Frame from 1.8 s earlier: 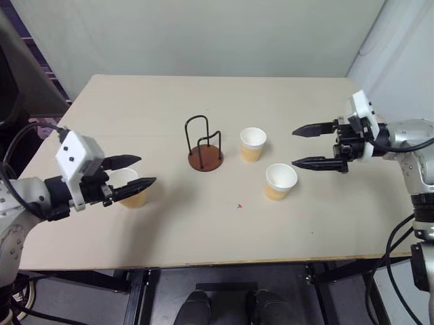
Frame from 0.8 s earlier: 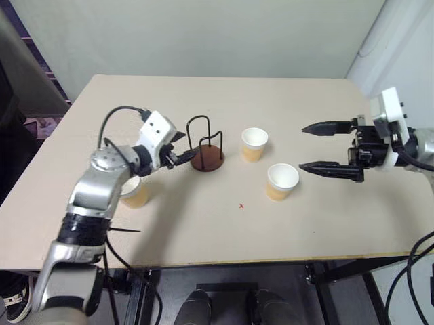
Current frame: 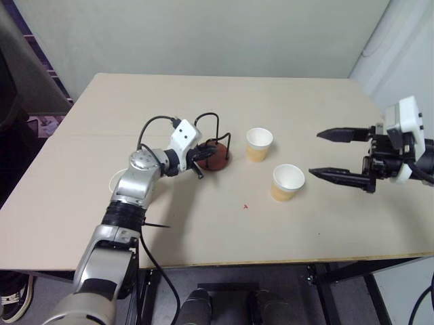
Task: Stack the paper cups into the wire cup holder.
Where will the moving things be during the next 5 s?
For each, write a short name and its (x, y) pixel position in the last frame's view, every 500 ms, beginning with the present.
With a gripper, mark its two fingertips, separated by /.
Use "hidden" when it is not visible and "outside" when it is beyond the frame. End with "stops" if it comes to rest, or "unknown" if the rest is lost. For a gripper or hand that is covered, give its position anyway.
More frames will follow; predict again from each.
wire cup holder with wooden base: (213, 145) (252, 186) (252, 193) (249, 196) (246, 196) (242, 197) (239, 197) (239, 197) (233, 196) (238, 197) (238, 197)
orange and white paper cup: (287, 182) (290, 183) (288, 183) (286, 182) (283, 182) (276, 151) (266, 133) (240, 188) (235, 193) (240, 194) (240, 194)
orange and white paper cup: (258, 144) (262, 145) (259, 145) (256, 145) (253, 145) (249, 145) (245, 144) (245, 144) (239, 143) (243, 143) (254, 112)
orange and white paper cup: (131, 188) (134, 188) (133, 189) (129, 191) (125, 194) (120, 197) (115, 199) stops
left gripper: (214, 146)/(218, 150) (252, 186)/(255, 192) (246, 192)/(254, 213) (232, 193)/(242, 219) (179, 145)/(194, 178) (162, 142)/(176, 177) (159, 152)/(170, 187) (161, 157)/(173, 190) (159, 152)/(174, 183) (169, 146)/(186, 177) (161, 143)/(177, 177)
right gripper: (316, 135)/(309, 171) (302, 181)/(302, 218) (298, 176)/(298, 213) (290, 170)/(291, 202) (278, 180)/(282, 202) (280, 153)/(278, 169) (277, 135)/(269, 147) (251, 161)/(257, 186) (241, 110)/(239, 141) (240, 135)/(239, 155) (259, 107)/(256, 120)

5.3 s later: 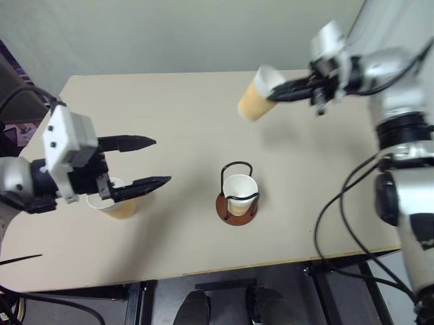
wire cup holder with wooden base: (238, 197) (232, 195) (230, 194) (229, 195) (230, 195) (232, 195) (235, 195) (236, 195) stops
orange and white paper cup: (240, 194) (234, 192) (232, 191) (231, 192) (231, 192) (233, 192) (236, 192) (237, 192) stops
orange and white paper cup: (261, 93) (255, 134) (243, 162) (234, 180) (231, 187) (234, 187) (236, 187) (238, 187) stops
orange and white paper cup: (113, 199) (107, 202) (107, 202) (106, 202) (112, 194) (130, 175) (148, 156) (184, 147) (213, 165) (241, 183) (241, 183)
left gripper: (157, 142)/(172, 177) (161, 176)/(168, 212) (141, 174)/(150, 208) (108, 162)/(123, 194) (93, 165)/(107, 192) (116, 161)/(125, 179) (139, 158)/(144, 165) (173, 148)/(175, 161) (202, 155)/(196, 179) (231, 162)/(218, 198) (176, 175)/(176, 206)
right gripper: (271, 91)/(266, 98) (270, 130)/(266, 140) (260, 138)/(260, 155) (256, 120)/(262, 148) (256, 115)/(265, 148) (259, 120)/(269, 154) (262, 126)/(273, 161) (285, 137)/(291, 168) (301, 138)/(304, 169) (317, 139)/(317, 170) (315, 147)/(316, 172)

